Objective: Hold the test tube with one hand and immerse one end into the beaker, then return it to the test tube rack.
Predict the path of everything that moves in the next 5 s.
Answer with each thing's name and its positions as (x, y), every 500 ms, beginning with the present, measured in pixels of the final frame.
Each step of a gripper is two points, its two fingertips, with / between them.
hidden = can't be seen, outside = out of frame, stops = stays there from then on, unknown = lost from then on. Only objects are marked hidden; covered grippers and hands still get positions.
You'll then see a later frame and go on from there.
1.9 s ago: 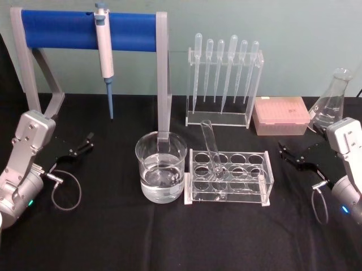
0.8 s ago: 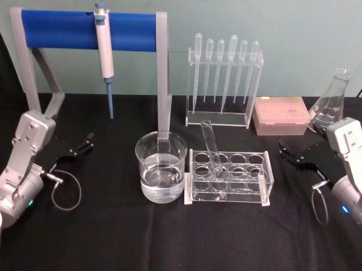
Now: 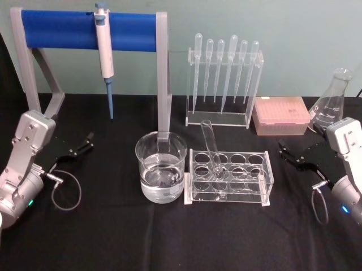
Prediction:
clear glass test tube: (214, 160) (214, 160) (214, 160) (215, 160) (215, 159) (215, 158) (217, 150) (220, 135) (222, 121) stops
robot's right gripper: (282, 145)/(314, 128) (288, 147)/(321, 128) (255, 156)/(285, 131) (207, 152)/(232, 126) (192, 150)/(213, 126) (195, 146)/(206, 134) (202, 130)/(208, 124) (209, 100)/(216, 94) stops

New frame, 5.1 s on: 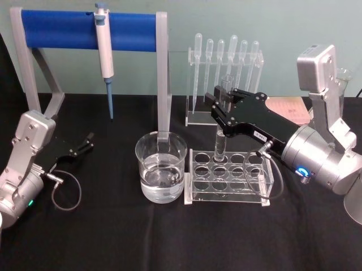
clear glass test tube: (223, 119) (223, 119) (223, 119) (223, 119) (223, 119) (223, 118) (222, 117) (222, 116) (175, 100) (159, 130) (159, 142)
robot's right gripper: (208, 101)/(215, 95) (208, 101)/(215, 95) (208, 101)/(215, 95) (208, 101)/(215, 95) (208, 101)/(215, 95) (208, 101)/(215, 95) (208, 101)/(215, 95) (206, 98)/(213, 92) (155, 76)/(162, 71) (142, 112)/(148, 107) (143, 133)/(149, 127)

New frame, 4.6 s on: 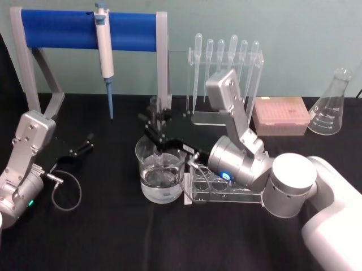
clear glass test tube: (157, 138) (160, 143) (162, 149) stops
robot's right gripper: (142, 122)/(148, 116) (142, 133)/(149, 127) (147, 133)/(153, 127) stops

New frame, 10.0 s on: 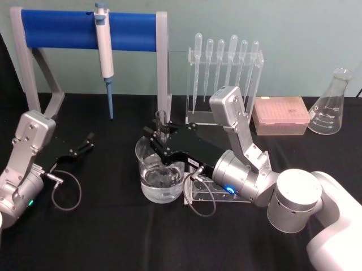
clear glass test tube: (163, 150) (163, 150) (163, 150) (163, 150) (163, 150) (163, 150) (162, 135) (201, 107) (218, 112) (221, 139) (219, 147)
robot's right gripper: (147, 133)/(154, 128) (147, 133)/(154, 128) (147, 133)/(154, 128) (147, 133)/(154, 128) (147, 133)/(154, 128) (147, 133)/(154, 128) (146, 117)/(153, 111) (179, 66)/(187, 59) (217, 105)/(224, 100) (206, 121)/(213, 115) (201, 137)/(207, 132)

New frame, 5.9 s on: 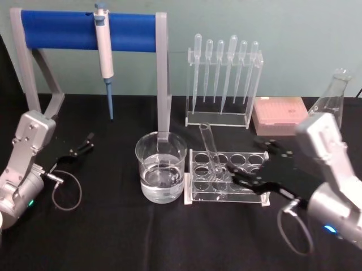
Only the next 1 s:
robot's right gripper: (229, 168)/(255, 146) (290, 139)/(325, 125) (278, 131)/(313, 120)

